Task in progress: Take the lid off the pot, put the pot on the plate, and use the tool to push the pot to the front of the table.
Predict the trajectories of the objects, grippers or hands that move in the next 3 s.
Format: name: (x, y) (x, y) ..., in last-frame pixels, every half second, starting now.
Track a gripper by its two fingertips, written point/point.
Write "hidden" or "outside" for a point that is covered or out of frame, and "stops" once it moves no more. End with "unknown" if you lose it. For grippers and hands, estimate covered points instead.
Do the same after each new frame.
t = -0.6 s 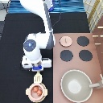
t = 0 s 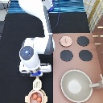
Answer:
cream slotted spatula: (37, 81) (36, 77) (35, 73) (32, 69) (32, 66) (33, 64) (34, 65)
gripper: (37, 73)/(39, 73) (36, 68)/(38, 68) (34, 64)/(37, 63) (31, 60)/(34, 60) (31, 58)/(33, 58) (33, 57)/(36, 57) (35, 59)/(37, 59)

